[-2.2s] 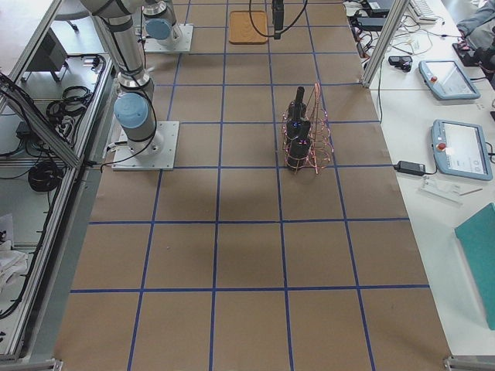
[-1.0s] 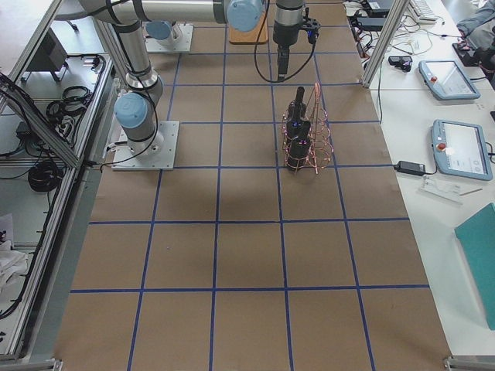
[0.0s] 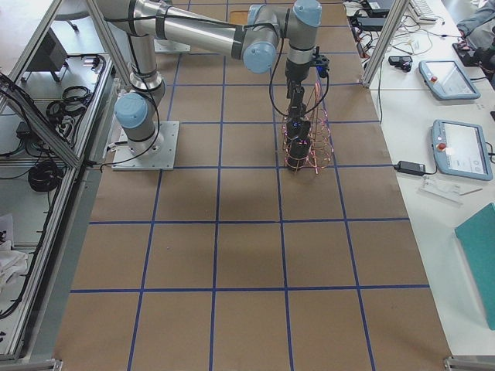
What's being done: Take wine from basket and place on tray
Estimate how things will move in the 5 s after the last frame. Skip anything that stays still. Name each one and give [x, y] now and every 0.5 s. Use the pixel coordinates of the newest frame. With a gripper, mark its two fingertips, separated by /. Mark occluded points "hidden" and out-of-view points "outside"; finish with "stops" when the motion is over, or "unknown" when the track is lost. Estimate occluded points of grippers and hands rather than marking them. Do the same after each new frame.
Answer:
dark wine bottle: [300, 133] [300, 133] [300, 133] [300, 130] [295, 115] [285, 89] [272, 71] [257, 61] [241, 52] [237, 57] [236, 58]
robot's right gripper: [290, 98]/[293, 111] [292, 103]/[297, 116] [295, 106]/[299, 118] [295, 110]/[298, 117] [301, 100]/[303, 106] [301, 66]/[302, 71] [273, 37]/[272, 42] [255, 26]/[253, 30] [245, 30]/[242, 33] [239, 37]/[237, 41] [238, 37]/[236, 41]

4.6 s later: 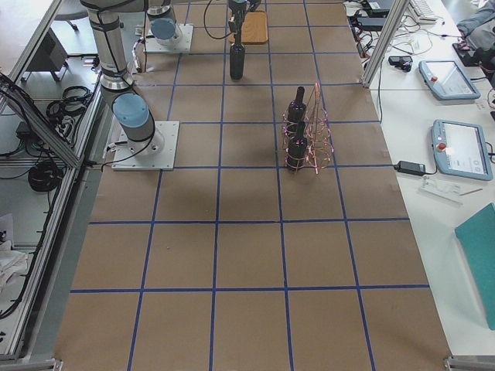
robot's left gripper: outside outside outside outside outside [247, 0]/[246, 11] [244, 20]/[242, 30] [239, 32]/[236, 42] [236, 35]/[234, 43] [235, 38]/[233, 43] [236, 35]/[235, 39]
robot's right gripper: [239, 37]/[236, 40] [238, 37]/[236, 41] [247, 26]/[241, 37] [263, 27]/[261, 41] [260, 38]/[258, 51] [270, 37]/[268, 51] [272, 35]/[273, 49] [270, 37]/[273, 50] [265, 36]/[268, 51] stops

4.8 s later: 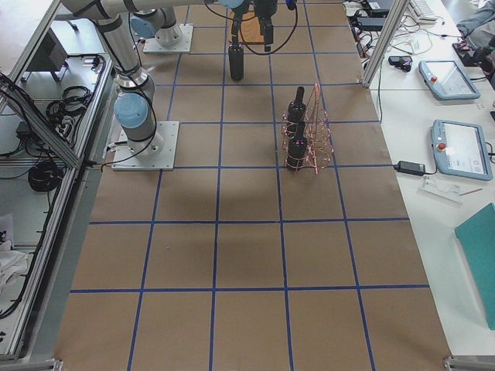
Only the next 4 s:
dark wine bottle: [236, 58] hidden hidden hidden hidden hidden [251, 12] stops
robot's left gripper: [235, 39]/[234, 42] [244, 19]/[243, 23] outside outside outside outside outside outside outside

